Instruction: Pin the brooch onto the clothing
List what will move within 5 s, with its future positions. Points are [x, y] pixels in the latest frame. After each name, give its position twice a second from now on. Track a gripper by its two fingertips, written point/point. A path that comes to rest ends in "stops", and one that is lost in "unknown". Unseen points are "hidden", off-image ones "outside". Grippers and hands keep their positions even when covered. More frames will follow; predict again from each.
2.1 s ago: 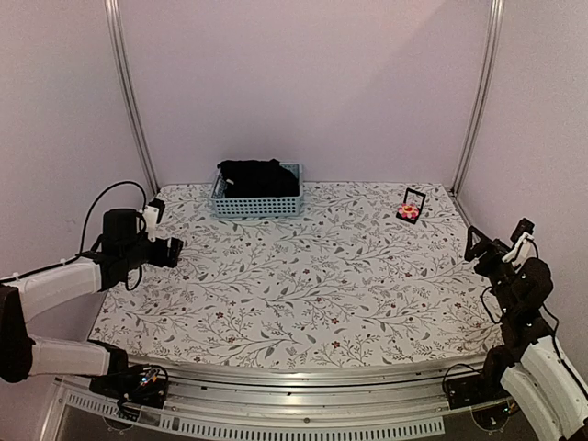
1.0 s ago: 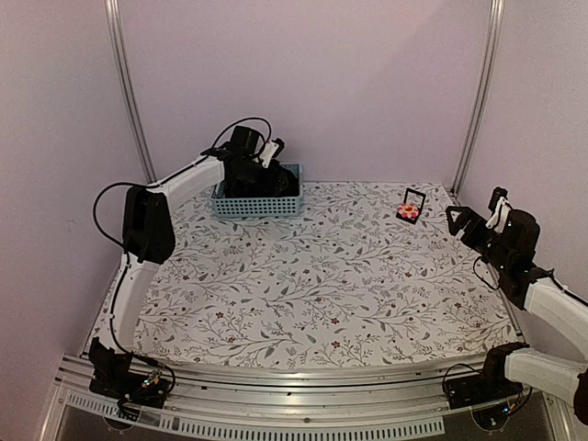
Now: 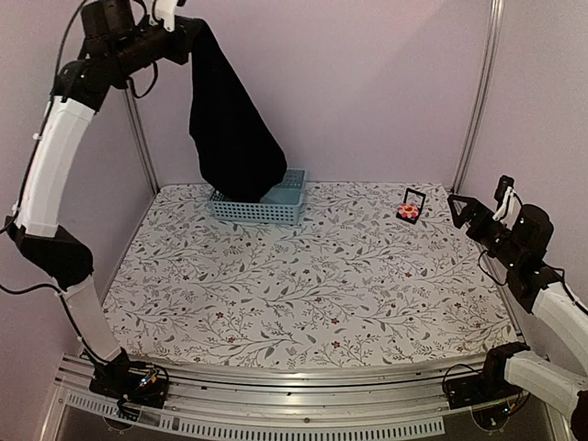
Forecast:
black t-shirt: [231, 129] [149, 223] [233, 302] [234, 325] [234, 326] [235, 326] [256, 309] [286, 283] [280, 299] [280, 298] [260, 252]
robot's left gripper: [203, 25]/[203, 26] [160, 12]/[161, 12] [310, 166]/[310, 167] [292, 186]/[300, 229] [157, 286]/[161, 321] [163, 308]/[165, 324] [179, 257]/[179, 257] [194, 259]/[199, 289] [213, 290]/[215, 319] [216, 302]/[216, 303] [185, 230]/[185, 231]
robot's right gripper: [449, 197]/[469, 210] [412, 181]/[430, 186] [383, 199]/[403, 200] [394, 199]/[422, 205] [317, 270]/[345, 254] [322, 290]/[323, 289] [317, 237]/[318, 236] [338, 198]/[346, 190] [324, 245]/[349, 225] [284, 312]/[288, 281] [290, 275]/[290, 275]

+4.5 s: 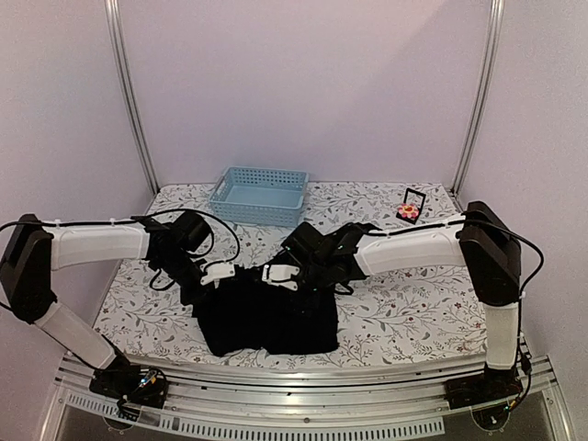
black t-shirt: [280, 299] [260, 252] [244, 226] [237, 241] [258, 260] [267, 264] [274, 266] [274, 266] [275, 265] [277, 232] [275, 171]
robot's left gripper: [216, 302]/[216, 303] [185, 230]/[185, 231] [87, 112]/[88, 112] [90, 128]/[90, 129] [153, 171]/[168, 191] [219, 273]/[219, 304] [218, 315]/[213, 343] [218, 305]/[214, 333] [218, 315]/[218, 316] [190, 235]/[190, 236] [76, 95]/[77, 96]
robot's right gripper: [284, 312]/[288, 281] [290, 275]/[290, 275] [374, 133]/[374, 132] [384, 142]/[384, 141] [359, 185]/[359, 185] [374, 207]/[375, 207] [424, 248]/[455, 252] [387, 241]/[402, 244] [371, 255]/[384, 259] [382, 219]/[383, 219] [463, 64]/[464, 64]

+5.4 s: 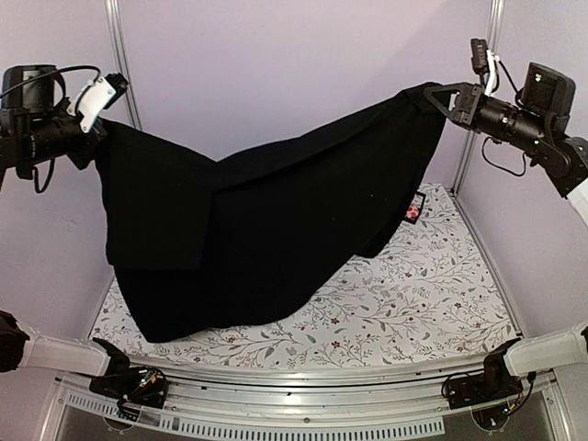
black t-shirt: [259, 222] [265, 175] [269, 246] [273, 285] [275, 295] [276, 298] [276, 298] [279, 297] [286, 296] [292, 295] [292, 295]
light blue plastic basket: hidden hidden [260, 196] [260, 196] [260, 196] [260, 196] [260, 196] [256, 193] [250, 189] [241, 186] [197, 188]
robot's left gripper: [109, 126]/[109, 127] [133, 92]/[134, 92] [137, 218]/[137, 218] [148, 321]/[148, 322] [144, 316]/[144, 316] [134, 255]/[130, 294] [178, 228]/[181, 236] [210, 188]/[216, 203] [240, 208]/[241, 218] [227, 213]/[227, 214] [177, 211]/[177, 212]
robot's right gripper: [424, 92]/[425, 92] [404, 87]/[405, 87] [411, 217]/[412, 217] [408, 324]/[408, 324] [407, 339]/[407, 339] [396, 256]/[427, 267] [361, 227]/[378, 225] [365, 233]/[380, 232] [379, 229]/[393, 230] stops

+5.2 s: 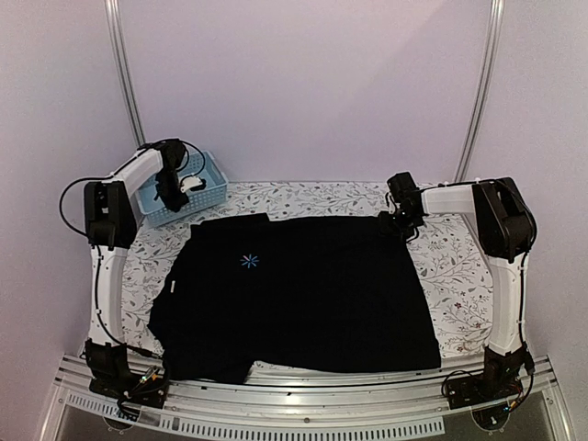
light blue plastic basket: [182, 189] [158, 205] stops
robot's left gripper: [175, 209]/[176, 210] [174, 211]/[175, 211] [160, 195]/[179, 199] [202, 191]/[219, 203] [195, 223]/[209, 233] [202, 222]/[202, 222] [206, 182]/[206, 182] [191, 173]/[210, 190] [181, 212]/[191, 221] [173, 272]/[181, 282] [174, 267]/[185, 281]
robot's right gripper: [379, 233]/[393, 234] [377, 234]/[392, 235] [378, 235]/[395, 236] [377, 200]/[395, 200] [378, 221]/[391, 220] [386, 219]/[386, 219] [387, 207]/[388, 207] [380, 200]/[393, 201] [364, 225]/[374, 224] [387, 292]/[388, 292] [409, 288]/[412, 288]

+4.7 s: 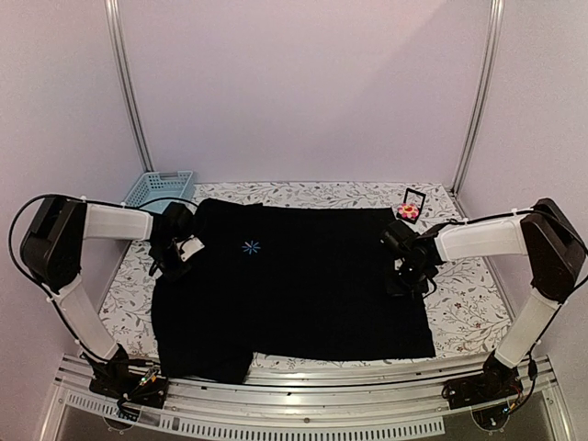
pink flower brooch: [408, 211] [408, 211] [408, 211] [408, 211] [408, 211] [407, 210] [407, 203] [362, 189] [293, 226] [278, 239] [280, 237]
robot's left gripper: [173, 271]/[181, 281] [172, 246]/[189, 265] [172, 241]/[190, 261] [174, 245]/[192, 265] [174, 246]/[192, 265] [174, 246]/[192, 266] [174, 247]/[192, 266] [185, 221]/[199, 242] [215, 207]/[214, 251] [261, 215]/[263, 244] [266, 227]/[267, 242]
robot's right gripper: [399, 294]/[399, 294] [404, 226]/[422, 228] [399, 195]/[416, 194] [396, 209]/[413, 205] [402, 207]/[408, 206] [402, 209]/[402, 209] [405, 190]/[405, 190] [362, 178]/[362, 178] [287, 215]/[287, 215] [276, 224]/[276, 224] [276, 222]/[276, 221]

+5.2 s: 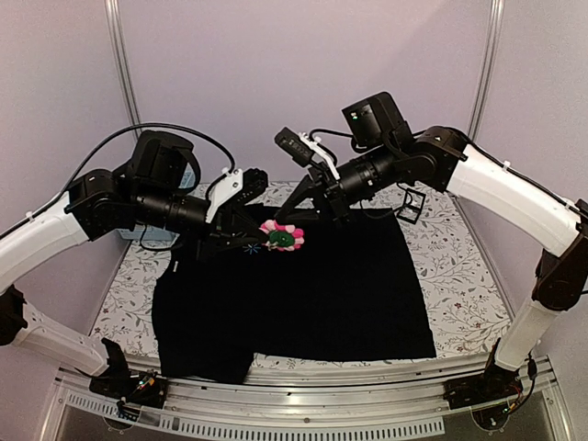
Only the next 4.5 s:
pink flower brooch: [281, 236] [279, 233] [277, 208] [280, 215] [283, 222] [285, 233] [283, 251] [281, 243] [278, 198] [275, 140]
robot's left gripper: [268, 238]/[269, 238] [264, 237]/[264, 238] [264, 215]/[264, 216] [264, 212]/[264, 213] [259, 215]/[260, 233] [250, 238]/[248, 283] [263, 240]/[264, 264] [271, 246]/[271, 248] [265, 187]/[266, 188] [261, 140]/[261, 141]
robot's right gripper: [276, 221]/[276, 221] [312, 243]/[312, 203] [302, 214]/[306, 188] [284, 222]/[284, 213] [288, 222]/[288, 221] [304, 260]/[304, 259] [298, 257]/[298, 256] [294, 256]/[294, 255] [308, 251]/[321, 214] [285, 202]/[293, 183]

